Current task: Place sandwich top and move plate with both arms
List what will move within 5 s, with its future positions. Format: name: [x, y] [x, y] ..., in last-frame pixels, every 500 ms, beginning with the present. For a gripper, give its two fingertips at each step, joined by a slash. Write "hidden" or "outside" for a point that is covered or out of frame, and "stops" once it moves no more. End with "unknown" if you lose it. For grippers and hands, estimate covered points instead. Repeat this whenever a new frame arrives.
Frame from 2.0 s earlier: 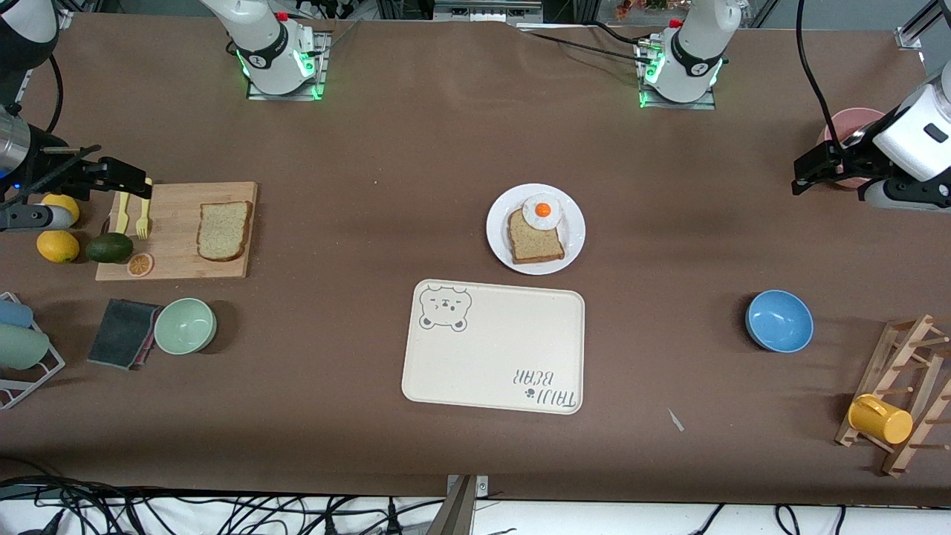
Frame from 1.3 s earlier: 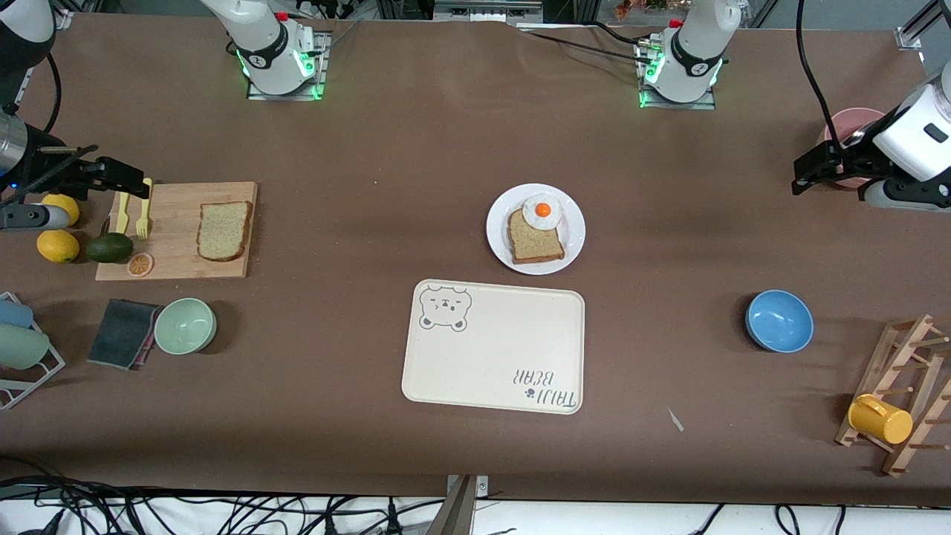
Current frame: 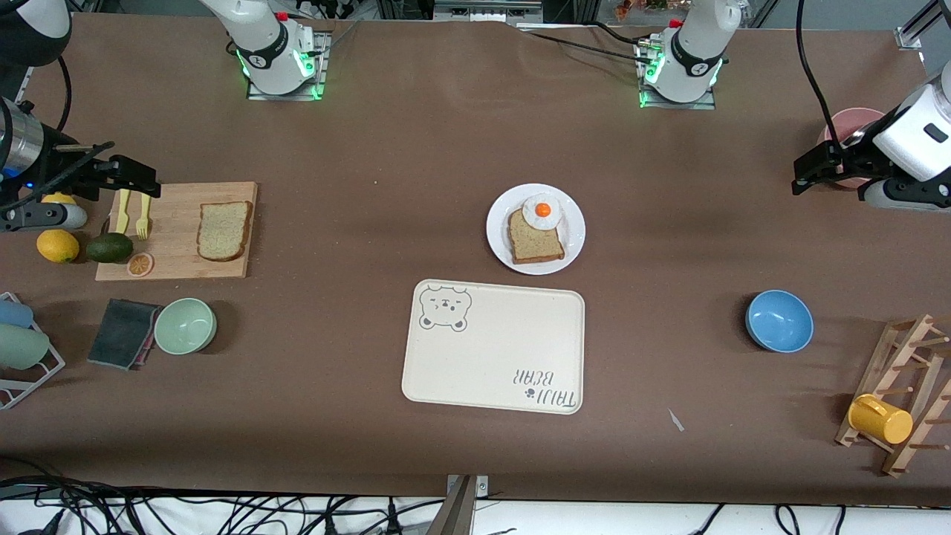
robot's right gripper: [100, 195]/[156, 192] [103, 199]/[162, 195] [139, 228]/[193, 226] [188, 239]/[236, 241] [219, 238]/[256, 239] [236, 234]/[256, 233] [237, 231]/[255, 229] [225, 232]/[242, 231] [230, 235]/[247, 234] [234, 235]/[246, 234] [238, 235]/[241, 235]

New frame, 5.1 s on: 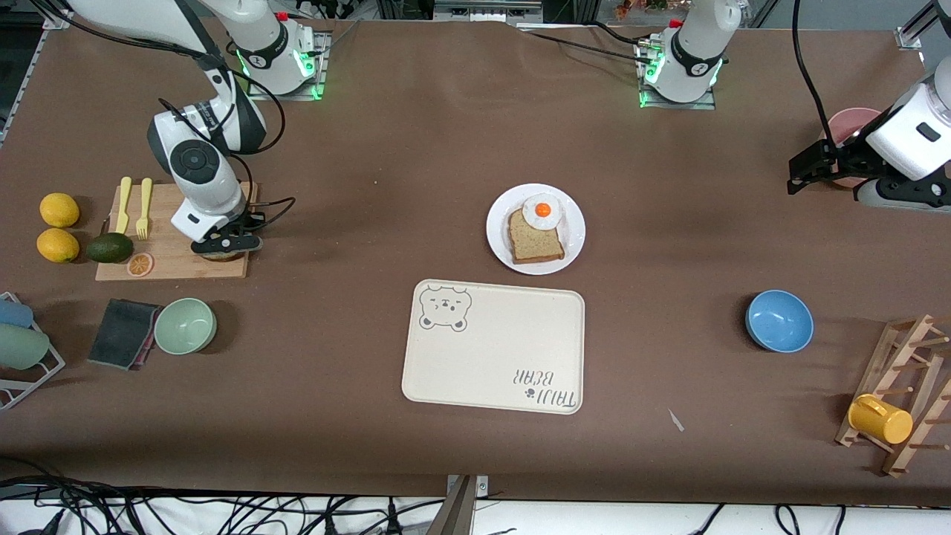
top bread slice: [223, 230] [227, 244] [273, 234] [367, 212] [450, 195] [497, 189] [513, 197] [518, 205] [523, 212] stops
robot's left gripper: [791, 188]/[852, 194] [792, 188]/[852, 194] [792, 188]/[852, 194] [793, 188]/[853, 194] [793, 188]/[854, 194] [793, 188]/[854, 194] [793, 188]/[854, 194] [794, 188]/[854, 194] [794, 188]/[854, 194] [793, 188]/[854, 194] [750, 188]/[806, 199]
robot's right gripper: [237, 236]/[240, 235] [237, 243]/[240, 243] [282, 228]/[284, 228] [392, 205]/[395, 205] [477, 192]/[479, 193] [518, 191]/[521, 192] [533, 198]/[535, 199] [534, 209]/[536, 209] [528, 218]/[540, 222] [508, 219]/[541, 228] [424, 231]/[464, 234]

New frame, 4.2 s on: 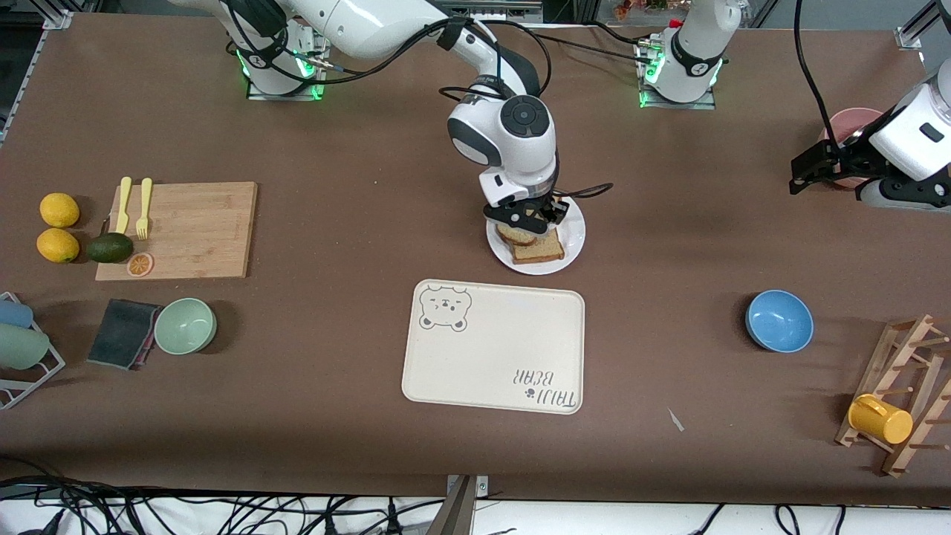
top bread slice: [525, 214] [526, 213] [527, 213] [528, 213] [528, 213] [528, 213] [528, 213] [528, 213] [525, 211] [523, 211] [513, 235]
white round plate: [535, 229] [535, 229] [535, 229] [535, 229] [535, 229] [535, 229] [535, 229] [535, 229] [532, 228] [532, 227] [523, 251]
bottom bread slice: [535, 236] [535, 236] [535, 236] [535, 236] [535, 236] [535, 236] [535, 236] [535, 236] [532, 234] [532, 235] [524, 261]
robot's left gripper: [794, 188]/[854, 194] [790, 187]/[851, 194] [721, 194]/[772, 206] [642, 227]/[678, 239] [604, 236]/[626, 253] [581, 234]/[600, 252] [570, 228]/[586, 245] [569, 230]/[579, 240] [568, 234]/[569, 235] [568, 234]/[568, 235] [578, 245]/[578, 246]
robot's right gripper: [525, 217]/[546, 224] [491, 222]/[527, 230] [384, 233]/[426, 234] [235, 219]/[283, 215] [126, 196]/[179, 194] [110, 194]/[169, 194] [100, 194]/[161, 193] stops

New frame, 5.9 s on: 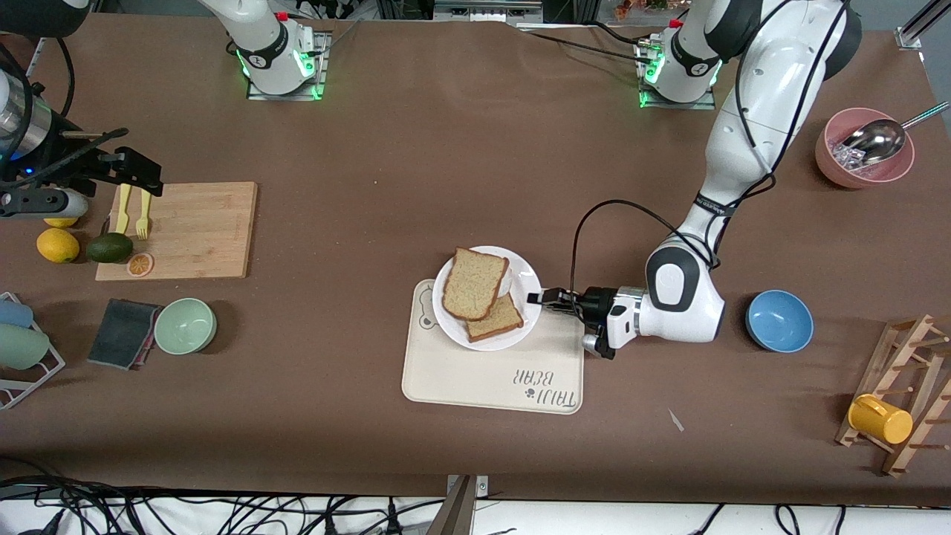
top bread slice: [474, 284] [469, 293] [467, 300] stops
bottom bread slice: [489, 311] [484, 319] [482, 325] stops
robot's left gripper: [526, 297]/[527, 298] [519, 308]/[520, 309] [518, 310]/[518, 310] [518, 310]/[525, 316] [516, 314]/[533, 322] [536, 306]/[562, 318] [603, 301]/[645, 316] [668, 235]/[724, 252] [739, 174]/[799, 187] [764, 179]/[825, 190] [766, 169]/[826, 178]
robot's right gripper: [97, 191]/[158, 190] [97, 191]/[158, 190] [97, 191]/[158, 190] [96, 191]/[157, 190] [96, 191]/[157, 190] [92, 190]/[153, 191] [90, 190]/[151, 191] [88, 190]/[149, 191] [54, 186]/[118, 190] stops

